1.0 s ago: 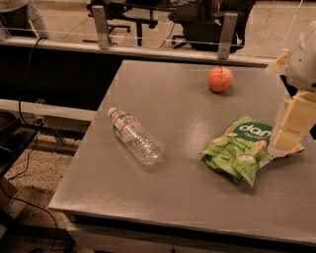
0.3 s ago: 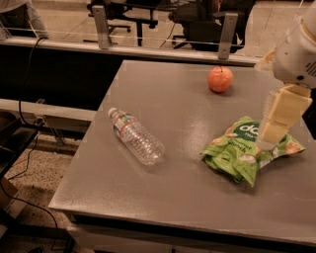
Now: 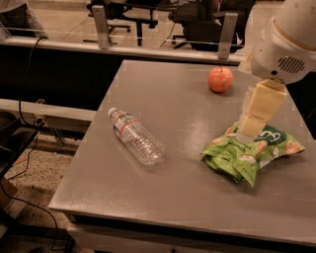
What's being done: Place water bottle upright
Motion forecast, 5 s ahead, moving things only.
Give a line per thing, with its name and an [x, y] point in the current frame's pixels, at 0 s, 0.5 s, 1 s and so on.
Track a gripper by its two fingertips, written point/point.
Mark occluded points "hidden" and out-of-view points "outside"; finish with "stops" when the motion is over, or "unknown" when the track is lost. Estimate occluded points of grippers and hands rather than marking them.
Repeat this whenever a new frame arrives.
clear plastic water bottle: [138, 137] [138, 137] [138, 137] [138, 137] [138, 137] [138, 137] [138, 137] [138, 137] [138, 137] [140, 134] [143, 126]
robot gripper with yellow fingers: [243, 139]/[240, 69] [211, 130]/[222, 69] [182, 128]/[204, 72] [154, 129]/[188, 77] [126, 129]/[172, 82] [118, 135]/[166, 89] [110, 140]/[159, 96] [106, 143]/[154, 103] [108, 143]/[151, 107] [120, 137]/[143, 116] [126, 128]/[142, 112]

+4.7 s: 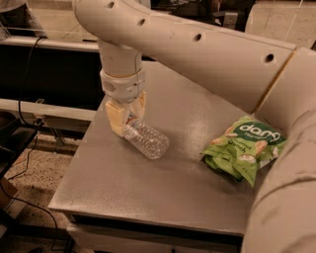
clear plastic water bottle: [141, 133] [143, 123] [146, 112] [143, 100] [140, 87] [138, 83] [136, 80] [133, 82] [131, 85] [129, 87] [128, 88]
robot gripper with yellow fingers: [123, 135]/[140, 119] [127, 125]/[143, 108] [131, 114]/[146, 98] [127, 101]/[139, 87] [124, 89]/[134, 74] [124, 85]/[134, 69] [123, 80]/[134, 64] [125, 83]/[135, 66] [125, 87]/[135, 69] [123, 90]/[134, 71] [123, 92]/[134, 73]

